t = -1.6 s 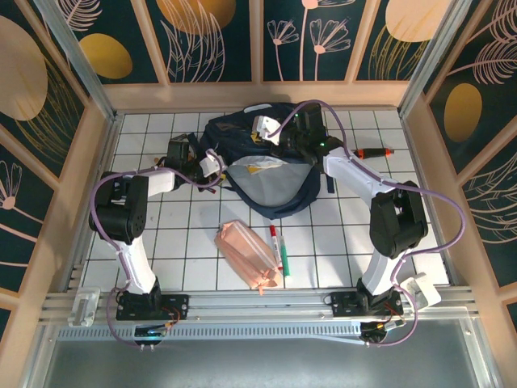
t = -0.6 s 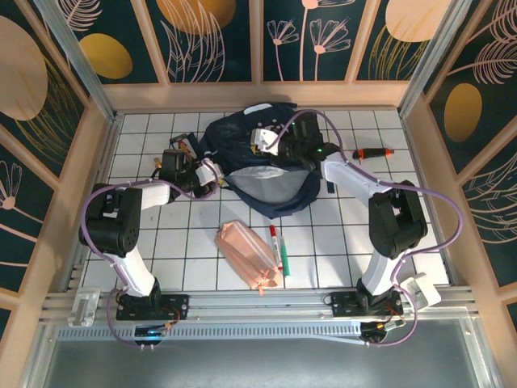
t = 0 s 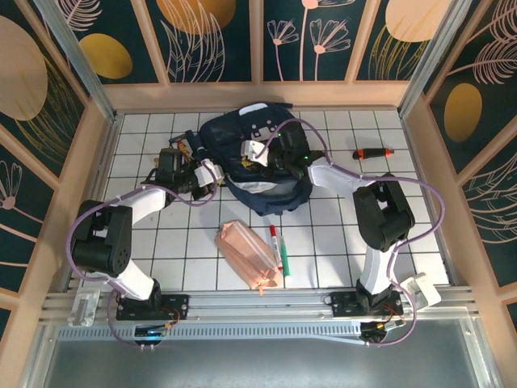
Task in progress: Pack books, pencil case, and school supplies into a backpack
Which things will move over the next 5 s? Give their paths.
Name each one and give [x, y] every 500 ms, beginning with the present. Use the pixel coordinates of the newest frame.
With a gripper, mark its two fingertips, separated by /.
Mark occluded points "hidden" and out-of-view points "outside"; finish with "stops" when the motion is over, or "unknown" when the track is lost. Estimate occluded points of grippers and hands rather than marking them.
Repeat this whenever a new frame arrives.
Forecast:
left gripper: [225, 179]/[224, 183] [228, 184]/[227, 189] [231, 188]/[229, 192] [231, 188]/[229, 192] [231, 188]/[230, 192] [232, 188]/[230, 192] [244, 192]/[242, 196] [245, 192]/[243, 196] [231, 145]/[231, 153] [231, 178]/[231, 183] [231, 171]/[230, 176]
right gripper: [242, 160]/[243, 164] [246, 164]/[247, 168] [245, 161]/[244, 170] [233, 155]/[232, 171] [217, 159]/[224, 172] [226, 167]/[231, 176] [221, 161]/[226, 169] [238, 155]/[242, 164] [246, 167]/[245, 176] [232, 209]/[232, 217] [227, 194]/[226, 202]

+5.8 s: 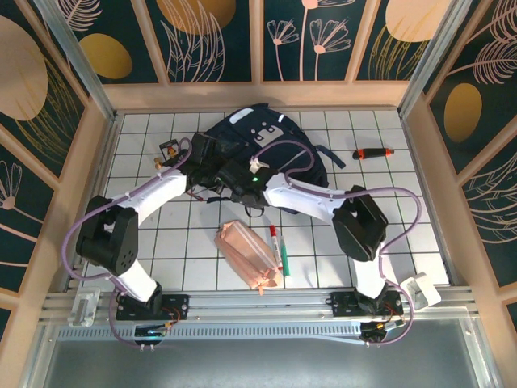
navy blue backpack: [267, 157] [267, 157] [266, 156] [266, 156] [265, 156] [265, 156] [265, 157] [261, 158] [257, 158] stops
left gripper: [230, 159]/[229, 165] [227, 162]/[225, 168] [225, 170]/[223, 176] [224, 174]/[222, 179] [223, 176]/[221, 181] [223, 177]/[221, 183] [225, 177]/[221, 183] [228, 179]/[225, 184] [225, 172]/[222, 177] [227, 150]/[230, 158] [244, 160]/[246, 169]
right gripper: [220, 171]/[217, 177] [214, 164]/[209, 174] [222, 165]/[217, 174] [221, 164]/[216, 172] [217, 161]/[212, 170] [219, 162]/[215, 173] [229, 166]/[228, 184] [255, 173]/[254, 184] [284, 183]/[284, 200] [277, 184]/[277, 205] [277, 191]/[277, 207]

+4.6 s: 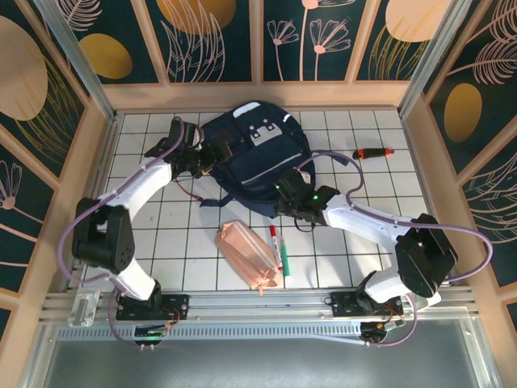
left gripper: [228, 145]/[231, 154] [248, 163]/[250, 172] [266, 180]/[267, 189] [269, 188]/[268, 198] [266, 193]/[263, 204] [265, 199]/[264, 208] [270, 204]/[270, 209] [266, 207]/[265, 212] [261, 210]/[260, 214] [260, 208]/[260, 212] [253, 204]/[253, 208]
right gripper: [275, 184]/[275, 205] [278, 193]/[278, 208] [279, 200]/[280, 210] [279, 199]/[283, 210] [278, 199]/[282, 210] [277, 202]/[281, 210] [280, 201]/[283, 208] [285, 195]/[287, 203] [291, 190]/[292, 199] [272, 202]/[273, 210] [289, 195]/[291, 203]

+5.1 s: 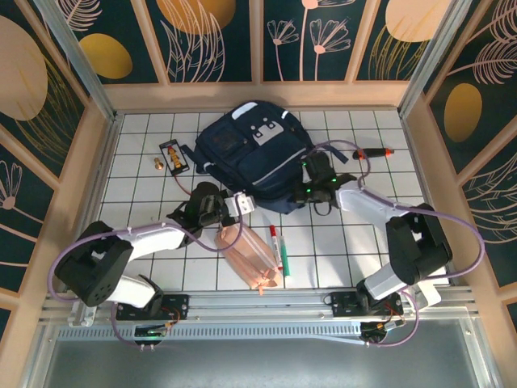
navy blue backpack: [254, 155] [249, 155] [245, 156] [244, 158] [242, 160] [240, 162] [238, 164] [237, 164] stops
left gripper: [251, 203]/[252, 208] [259, 183]/[263, 206] [260, 188]/[264, 207] [253, 189]/[257, 209] [245, 189]/[249, 211] [249, 181]/[255, 211] [266, 183]/[270, 204] [262, 190]/[264, 197] [253, 195]/[254, 200] [250, 196]/[251, 200] [252, 178]/[248, 190]
right gripper: [292, 194]/[295, 201] [276, 188]/[278, 196] [267, 191]/[270, 198] [275, 190]/[277, 197] [286, 187]/[287, 194] [290, 185]/[291, 192] [286, 182]/[287, 189] [286, 176]/[287, 183] [287, 165]/[288, 171] [289, 159]/[289, 166] [299, 140]/[299, 148]

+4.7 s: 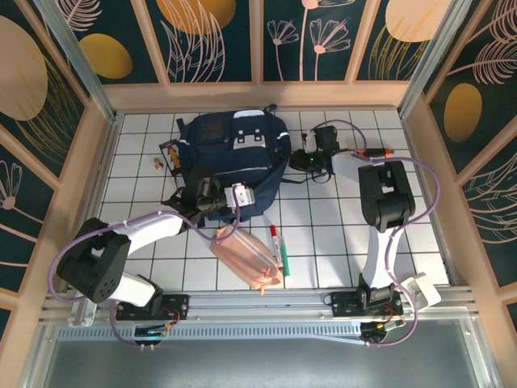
left gripper: [250, 196]/[250, 200] [254, 166]/[246, 183] [229, 159]/[227, 170] [215, 156]/[216, 163] [213, 160]/[215, 167] [220, 161]/[221, 168] [244, 162]/[243, 170] [248, 173]/[247, 187] [248, 177]/[250, 188] [247, 177]/[248, 182] [244, 178]/[244, 183]
right gripper: [290, 158]/[290, 165] [305, 129]/[305, 137] [315, 143]/[313, 150] [301, 173]/[299, 181] [270, 220]/[271, 228] [272, 213]/[274, 221] [282, 155]/[283, 164] [291, 146]/[292, 154] [297, 143]/[297, 151] [291, 151]/[295, 161] [286, 159]/[292, 167]

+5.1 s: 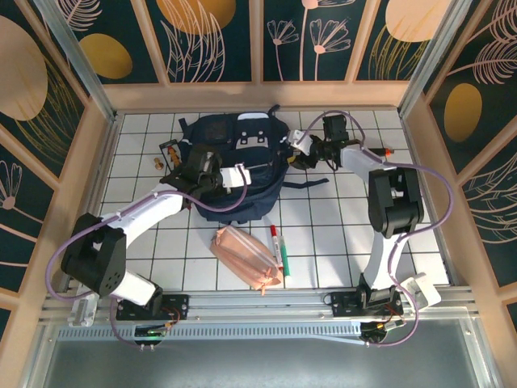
navy blue backpack: [236, 166] [236, 166] [237, 167] [237, 167] [239, 166] [244, 165] [246, 163] [245, 159] [247, 158] [250, 158] [251, 159]
left gripper: [244, 179]/[245, 184] [245, 180]/[245, 185] [245, 180]/[246, 185] [245, 179]/[245, 184] [244, 177]/[245, 181] [243, 170]/[245, 175] [242, 163]/[244, 168] [238, 156]/[240, 161] [238, 155]/[240, 160] [242, 158]/[243, 162] [242, 159]/[244, 163]
right gripper: [287, 158]/[292, 165] [285, 153]/[290, 159] [284, 154]/[287, 158] [281, 153]/[283, 158] [281, 152]/[283, 157] [286, 152]/[286, 157] [287, 151]/[286, 156] [278, 157]/[277, 162] [278, 156]/[278, 166] [287, 149]/[289, 166] [289, 157]/[291, 168]

